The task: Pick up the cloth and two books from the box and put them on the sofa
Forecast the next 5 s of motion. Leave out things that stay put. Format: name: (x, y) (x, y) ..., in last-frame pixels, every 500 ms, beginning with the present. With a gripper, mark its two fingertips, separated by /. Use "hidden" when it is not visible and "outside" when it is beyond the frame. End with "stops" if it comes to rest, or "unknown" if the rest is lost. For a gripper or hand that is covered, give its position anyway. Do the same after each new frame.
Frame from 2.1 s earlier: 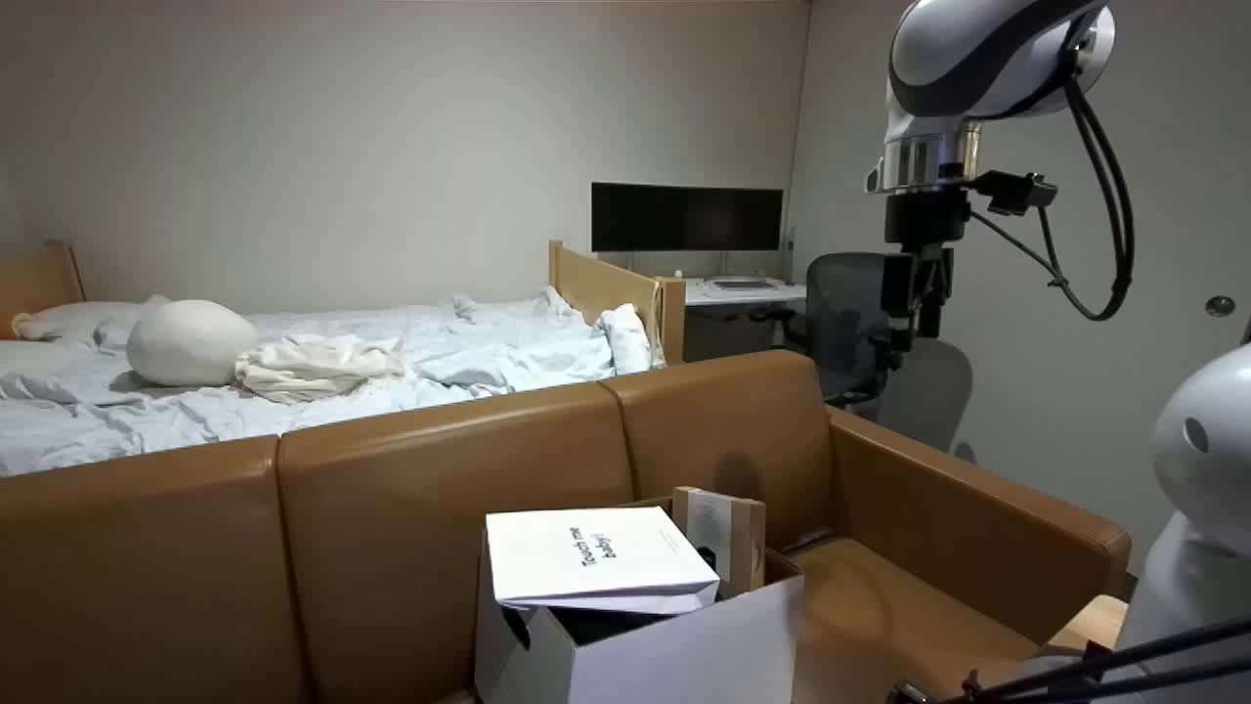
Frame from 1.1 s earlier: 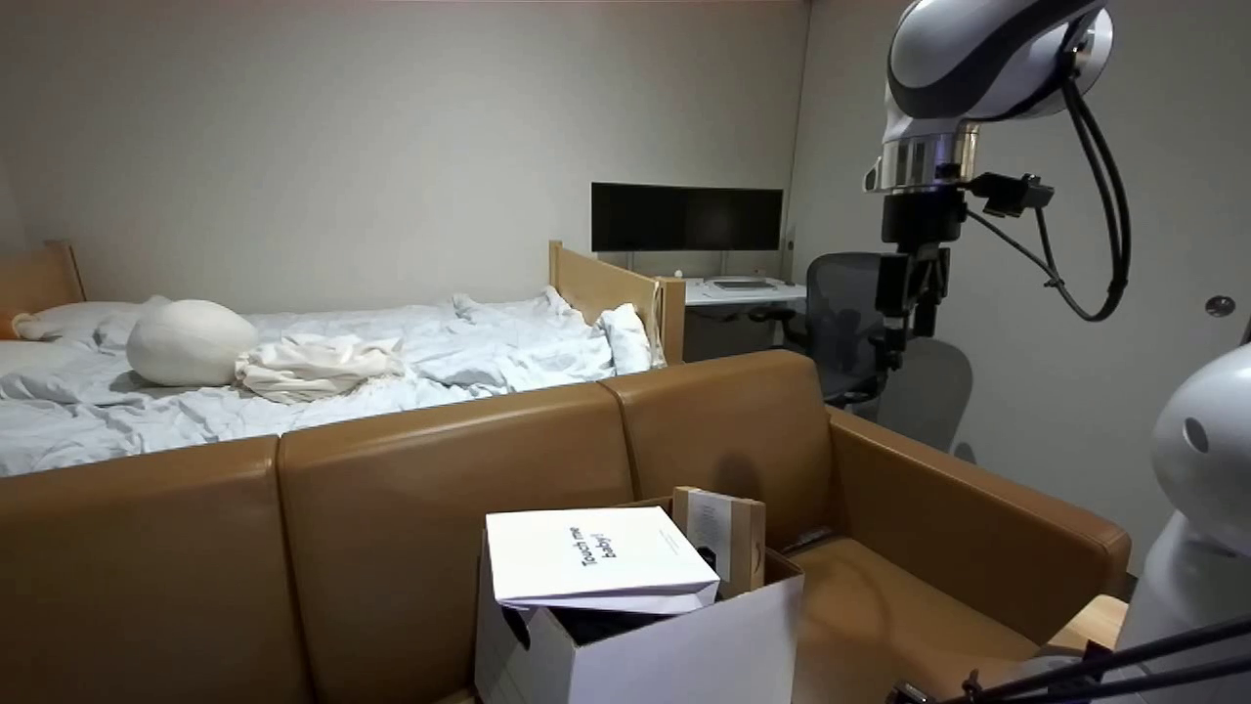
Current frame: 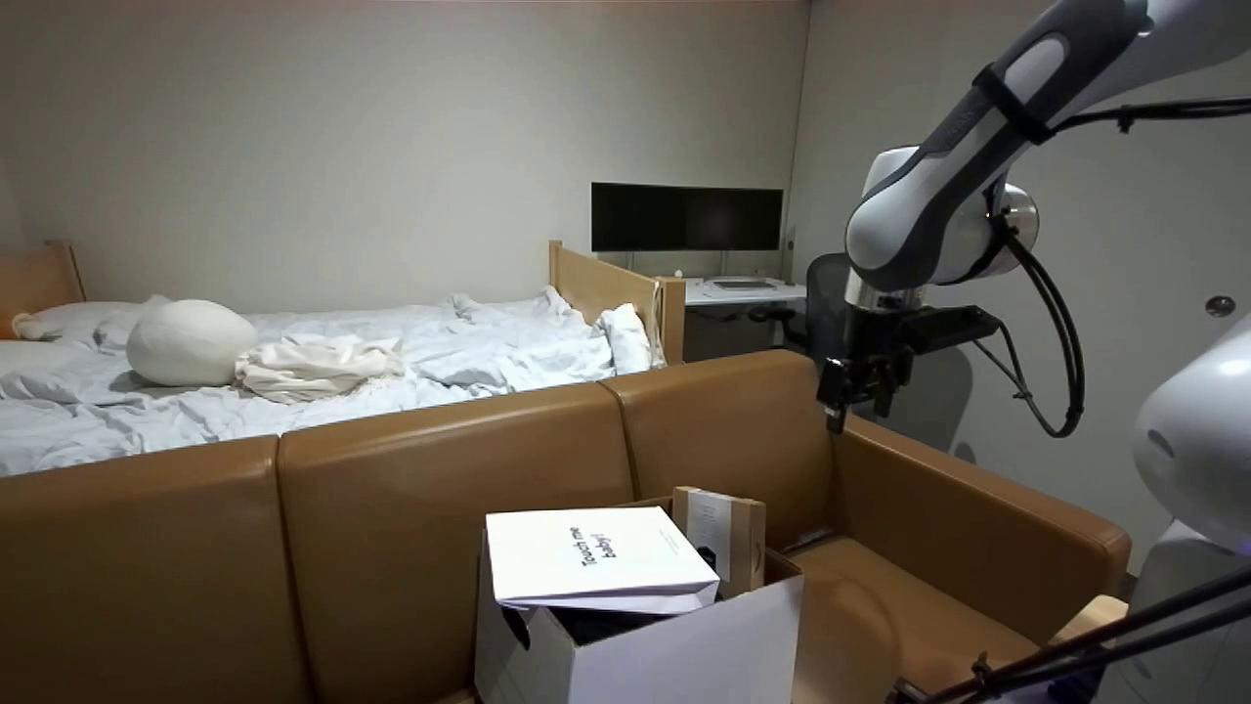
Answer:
brown book with white label: (717, 550) (717, 550) (717, 550) (717, 550) (721, 550) (719, 550) (704, 528) (707, 425) (813, 403) (911, 444) (962, 492)
gripper: (879, 416)/(835, 431) (848, 463)/(805, 476) (793, 487)/(750, 499) (756, 494)/(713, 502) (767, 541)/(728, 550) (748, 538)/(731, 542) (727, 515)/(715, 517) (728, 417)/(716, 419) (833, 398)/(821, 401) (929, 436)/(916, 440) (985, 485)/(969, 487)

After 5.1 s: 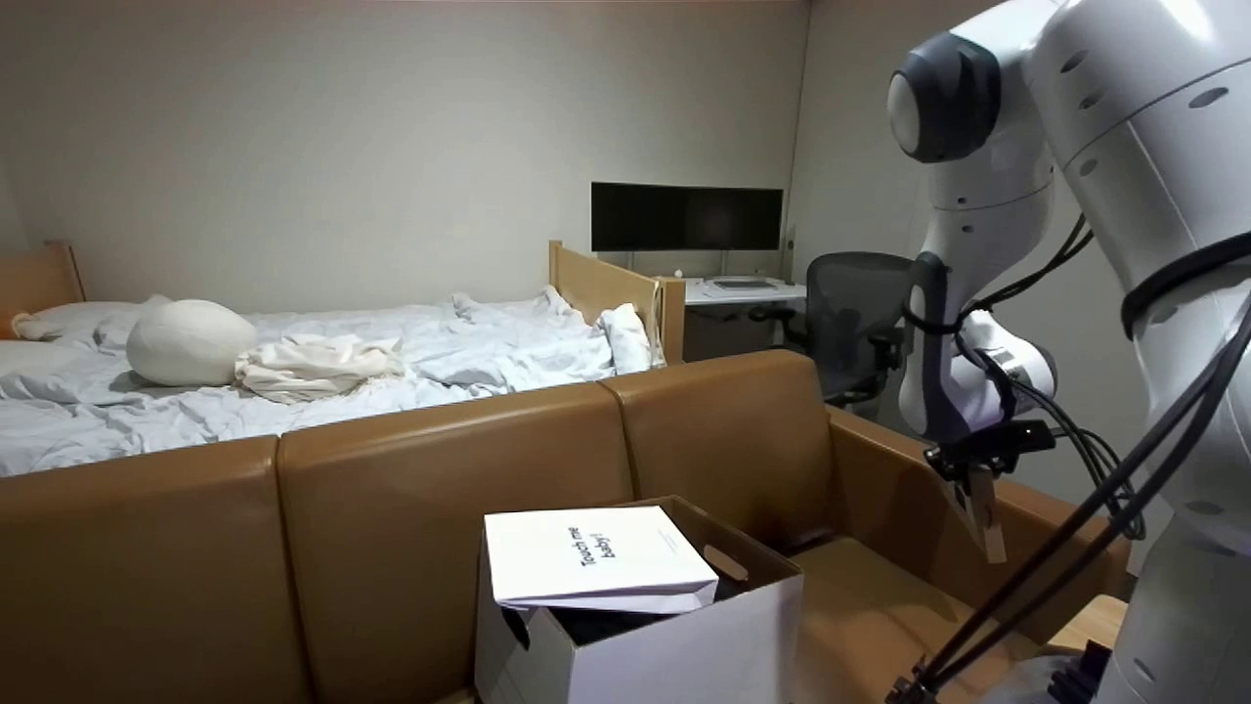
brown book with white label: (968, 499) (922, 498) (885, 553) (864, 558) (843, 562) (829, 565) stops
gripper: (984, 489)/(968, 491) (936, 485)/(921, 486) (915, 444)/(883, 448) (897, 431)/(848, 440) (807, 434)/(757, 439) (710, 454)/(655, 461) (658, 525)/(610, 564) (588, 480)/(550, 533) (577, 562)/(537, 630) (558, 589)/(517, 664) (552, 577)/(517, 652)

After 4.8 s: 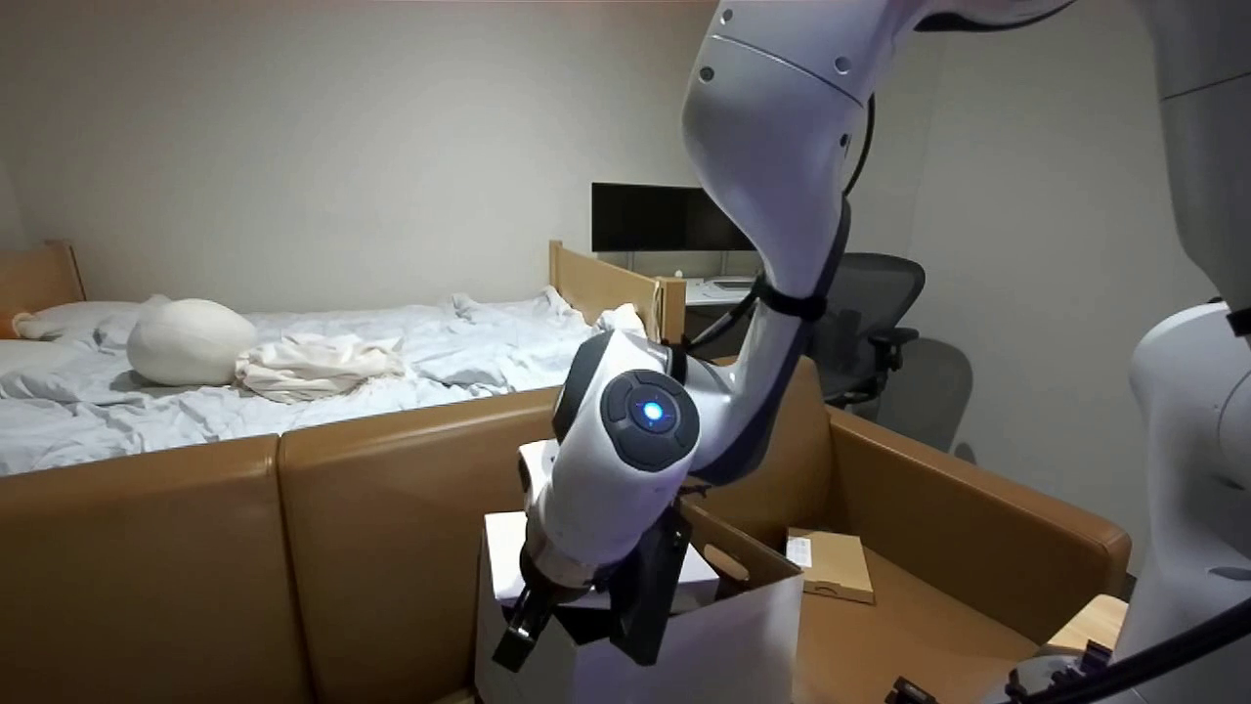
white book with black lettering: (594, 557) (594, 557) (594, 557) (594, 551) (594, 544) (600, 527) (610, 503) (615, 492) (621, 480) (637, 450) (678, 401)
gripper: (546, 571)/(508, 645) (539, 574)/(505, 650) (558, 562)/(530, 631) (541, 559)/(521, 602) (524, 561)/(518, 575) (527, 542)/(526, 546) (546, 518)/(545, 522) (567, 458)/(565, 461) (579, 420)/(577, 422) (588, 382)/(585, 384) (622, 317)/(619, 319)

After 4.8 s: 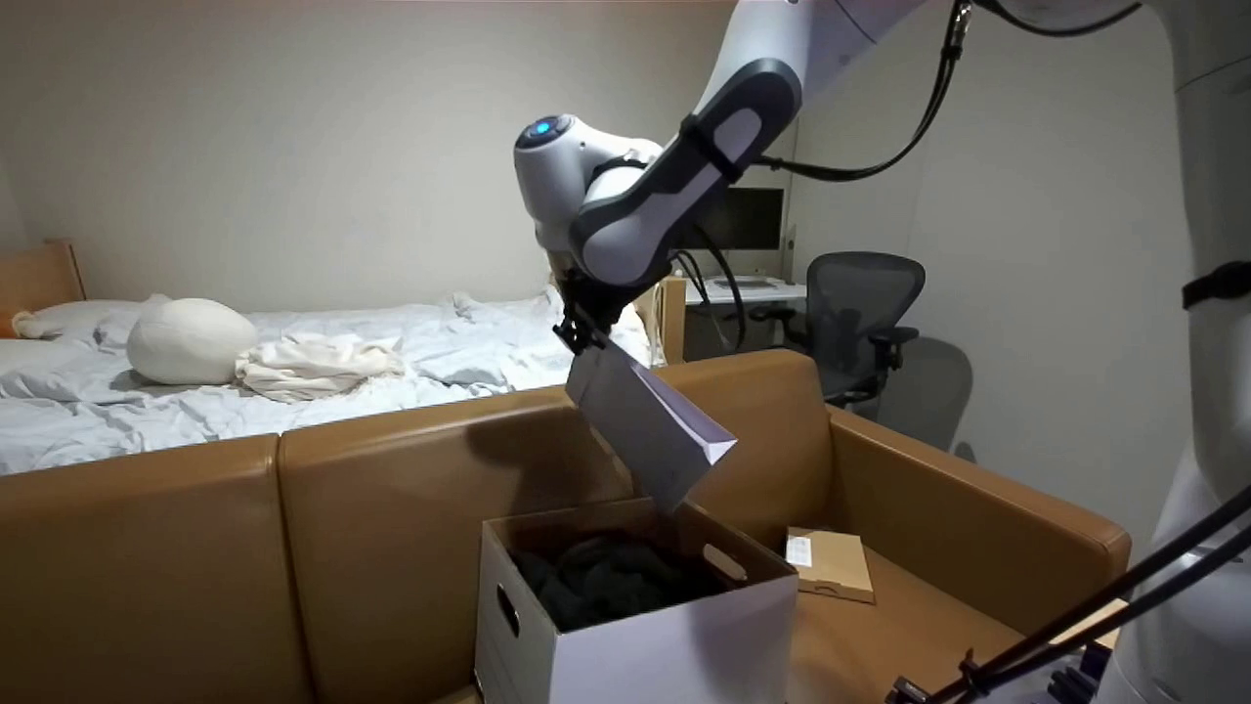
white book with black lettering: (649, 424) (720, 366) (809, 350) (831, 370) (843, 395) (855, 421) (888, 450) (875, 463) (831, 465) (829, 479) (827, 493)
gripper: (603, 347)/(600, 349) (671, 288)/(668, 289) (778, 266)/(776, 268) (893, 288)/(890, 289) (906, 326)/(903, 328) (840, 350)/(838, 351) (871, 384)/(869, 385) (864, 401)/(861, 402) (824, 401)/(822, 401) (821, 417)/(818, 417) (815, 425)/(813, 426)

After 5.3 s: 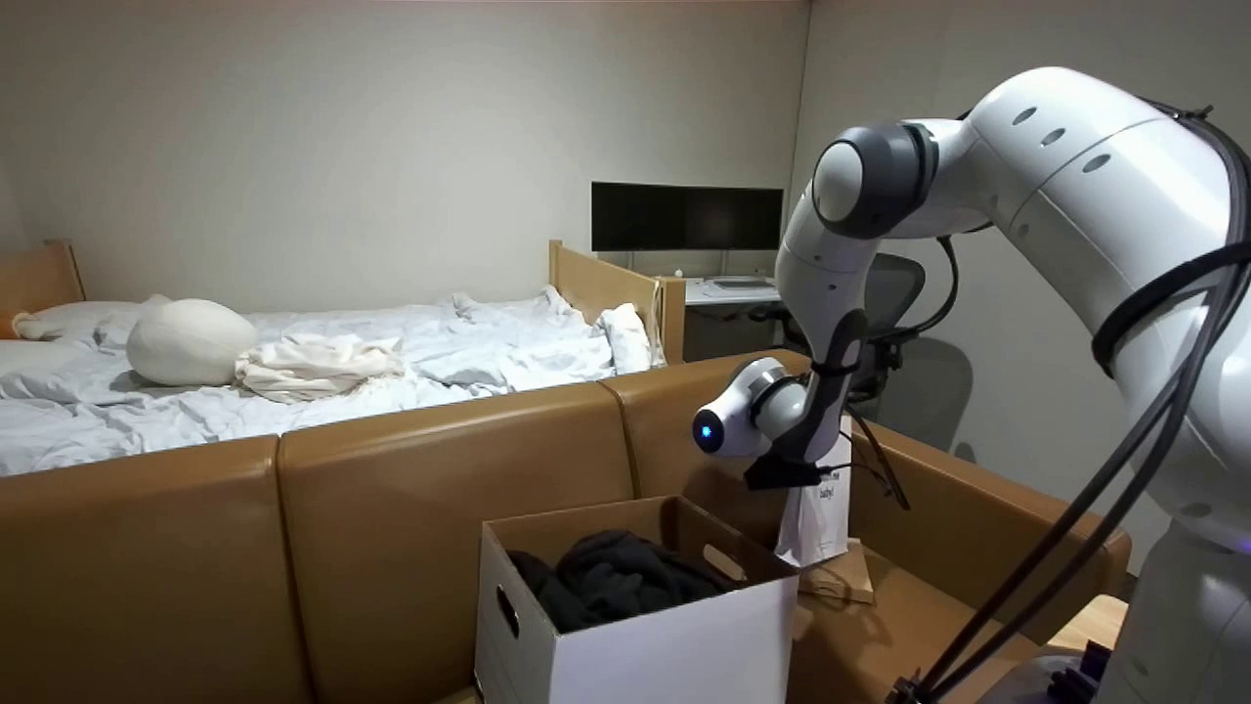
white book with black lettering: (815, 499) (803, 501) (780, 491) stops
gripper: (816, 429)/(809, 430) (816, 417)/(791, 421) (801, 382)/(762, 387) (775, 326)/(735, 337) (745, 283)/(698, 297) (712, 336)/(661, 342) (696, 366)/(644, 368) (685, 427)/(633, 428) (618, 516)/(566, 508) (583, 517)/(534, 511) (625, 598)/(578, 615)

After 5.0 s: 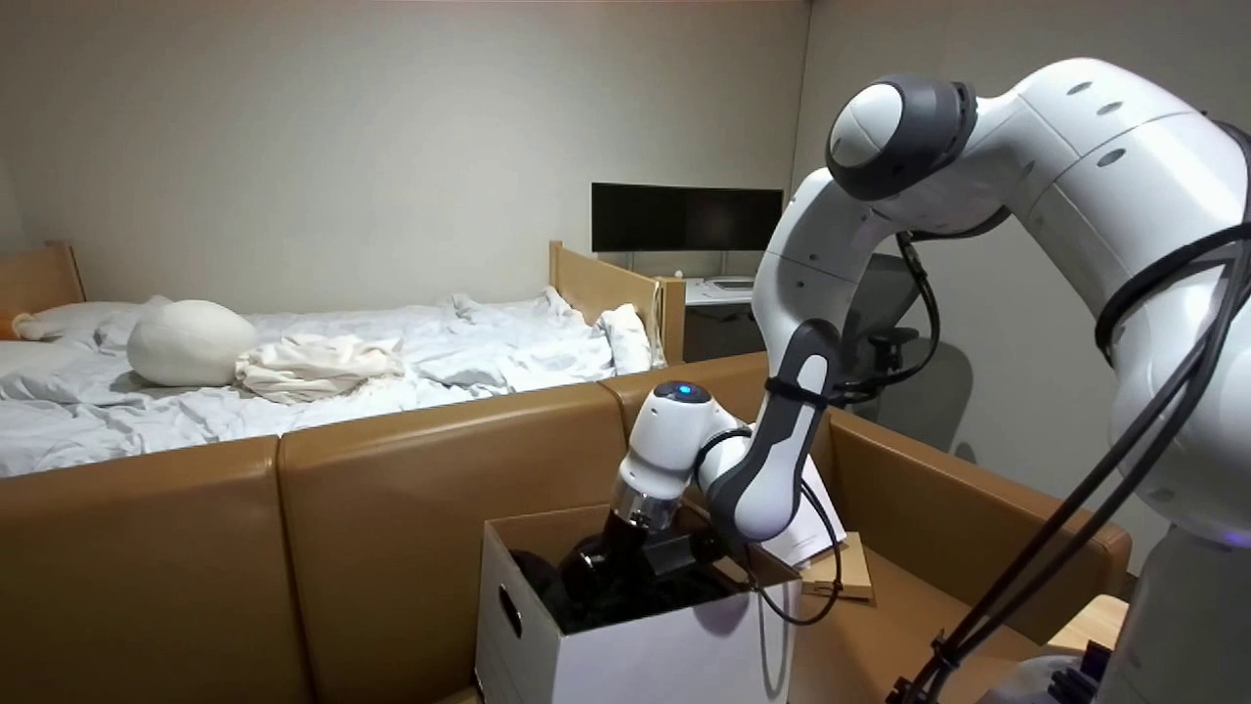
black cloth: (618, 602) (618, 606) (618, 606) (614, 597) (604, 565) (595, 533) (598, 507) (618, 484) (624, 466) (635, 441) (651, 410)
gripper: (625, 598)/(578, 615) (631, 576)/(596, 596) (624, 587)/(607, 596) (598, 562)/(592, 566) (577, 472)/(571, 475) (574, 376)/(570, 379) (575, 322)/(571, 326) (607, 266)/(603, 269) (618, 253)/(613, 256) (622, 184)/(617, 187) (654, 126)/(650, 131)

